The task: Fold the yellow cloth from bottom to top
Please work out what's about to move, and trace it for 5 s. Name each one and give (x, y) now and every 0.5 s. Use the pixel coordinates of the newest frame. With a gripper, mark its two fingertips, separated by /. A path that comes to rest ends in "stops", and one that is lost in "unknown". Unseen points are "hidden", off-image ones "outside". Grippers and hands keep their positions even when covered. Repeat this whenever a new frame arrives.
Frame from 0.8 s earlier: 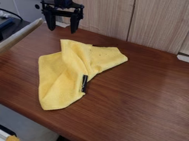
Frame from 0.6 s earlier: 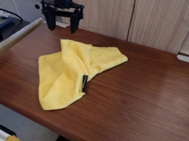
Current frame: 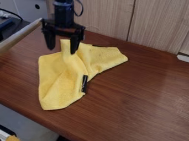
yellow cloth: (74, 70) (74, 70) (74, 70) (74, 70) (75, 68) (78, 65) (87, 57) (93, 53) (95, 53) (93, 54) (91, 54)
black robot gripper: (51, 49)/(72, 54) (43, 73)/(64, 79) (45, 85)/(60, 91) (47, 97)/(56, 102) (48, 92)/(56, 97) (56, 78)/(63, 82) (85, 48)/(93, 52) (103, 53)/(110, 56) (106, 57)/(113, 60) (101, 56)/(115, 62) (98, 56)/(116, 63)

